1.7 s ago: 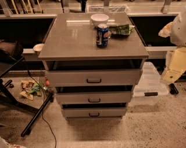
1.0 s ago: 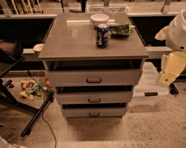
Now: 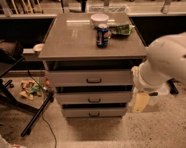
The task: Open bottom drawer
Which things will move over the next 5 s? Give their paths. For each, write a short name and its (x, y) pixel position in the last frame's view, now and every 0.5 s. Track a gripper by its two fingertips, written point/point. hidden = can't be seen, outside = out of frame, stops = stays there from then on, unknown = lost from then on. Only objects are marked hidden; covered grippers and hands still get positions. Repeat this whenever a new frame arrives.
white gripper with yellow fingers: (132, 69)/(135, 112) (126, 76)/(130, 114) (120, 82)/(125, 117) (115, 92)/(123, 123) (113, 98)/(121, 127) (112, 103)/(119, 131) (112, 107)/(119, 134) (111, 110)/(117, 135) (110, 110)/(116, 134) (108, 109)/(114, 131) (107, 107)/(112, 129)

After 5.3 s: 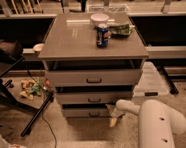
grey drawer with black handle: (94, 110) (94, 110) (94, 110) (94, 111) (94, 112) (94, 113) stops
white gripper with yellow fingers: (105, 105)/(111, 127) (106, 104)/(110, 125) (106, 105)/(109, 123) (106, 107)/(109, 120) (105, 110)/(108, 118) (106, 111)/(109, 120) (107, 113)/(109, 121) (107, 113)/(109, 123) (108, 113)/(111, 127) (109, 112)/(112, 132) (111, 115)/(113, 136)

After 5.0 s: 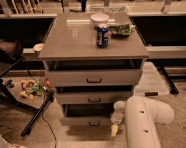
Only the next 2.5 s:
grey drawer with black handle: (94, 114) (94, 118) (94, 122) stops
white gripper with yellow fingers: (111, 115)/(113, 136) (112, 120)/(113, 137) (113, 125)/(114, 137) stops

